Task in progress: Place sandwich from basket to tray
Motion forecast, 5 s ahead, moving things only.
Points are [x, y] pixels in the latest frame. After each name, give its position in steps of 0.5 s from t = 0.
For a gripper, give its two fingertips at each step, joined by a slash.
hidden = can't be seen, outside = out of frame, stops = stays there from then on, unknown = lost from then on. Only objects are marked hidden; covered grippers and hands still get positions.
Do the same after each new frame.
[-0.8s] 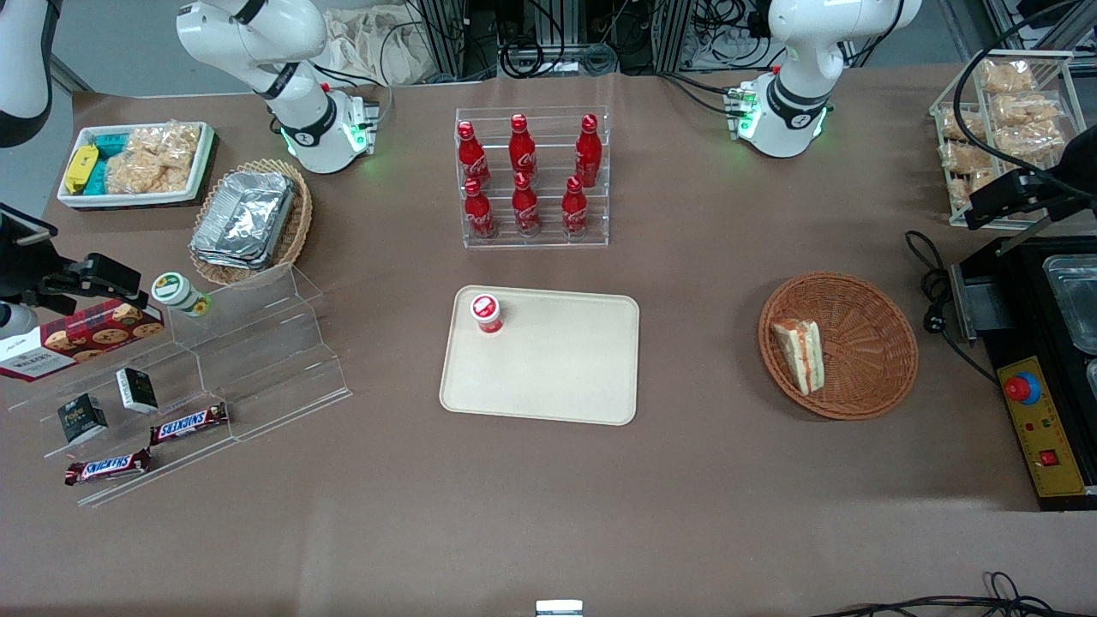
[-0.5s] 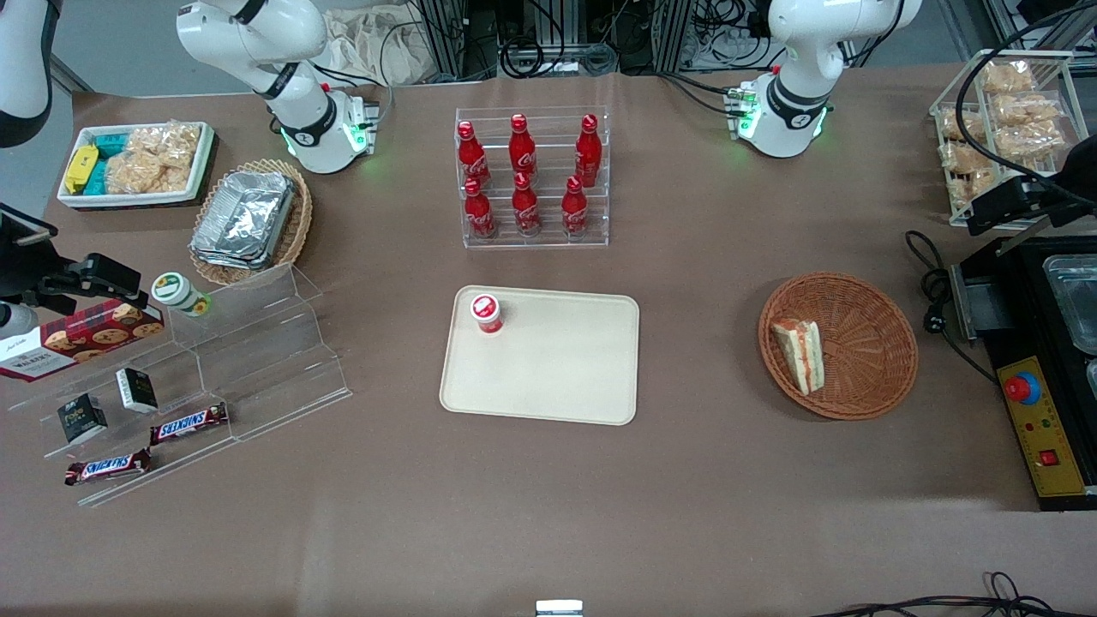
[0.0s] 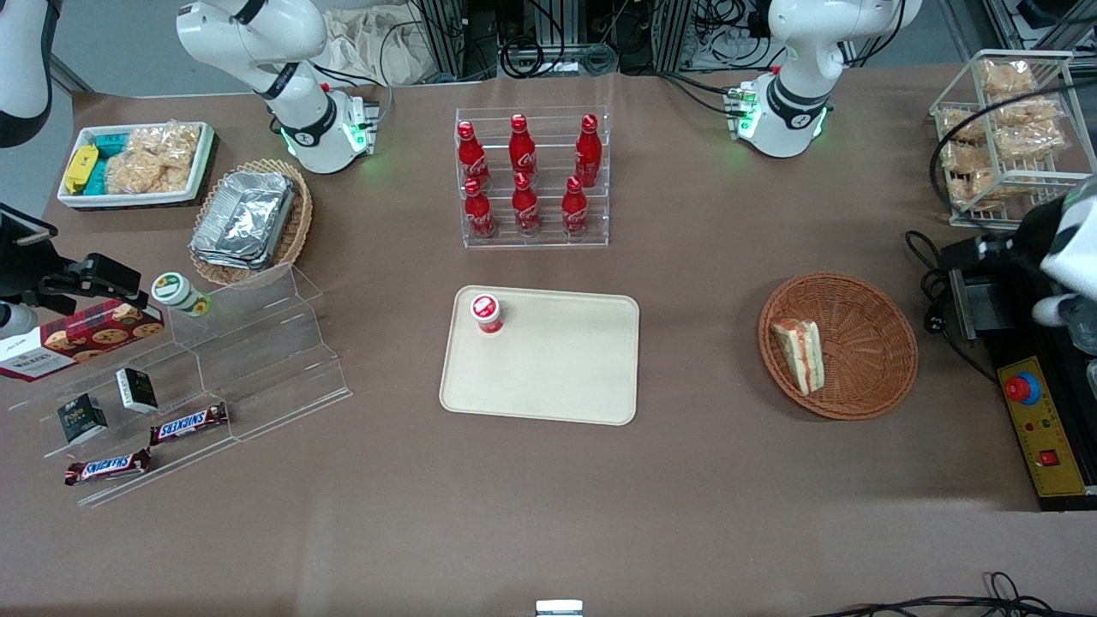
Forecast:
wrapped triangular sandwich: [799, 355] [799, 355] [799, 355] [799, 355] [799, 355] [799, 355] [818, 317] [767, 267] [639, 269] [596, 341] hidden
gripper: [947, 274]/[1017, 264] [852, 344]/[909, 328] [823, 363]/[874, 344] [798, 364]/[843, 345] [784, 361]/[827, 343] [793, 357]/[810, 350] [820, 320]/[834, 315] [762, 247]/[778, 242] [620, 249]/[636, 245] [576, 323]/[590, 320] [597, 351]/[609, 349]

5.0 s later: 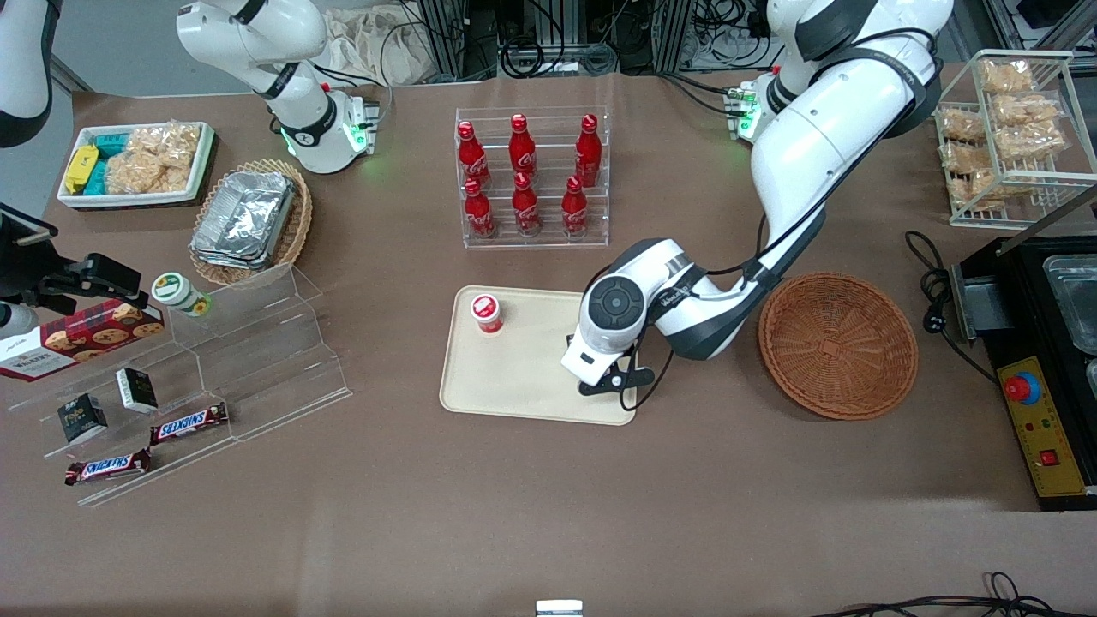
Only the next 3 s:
gripper: [598, 352]/[610, 350] [588, 365]/[620, 355] [634, 355]/[683, 325] [748, 360]/[800, 328] [857, 354]/[915, 329] [919, 344]/[984, 328] [965, 311]/[1035, 301]

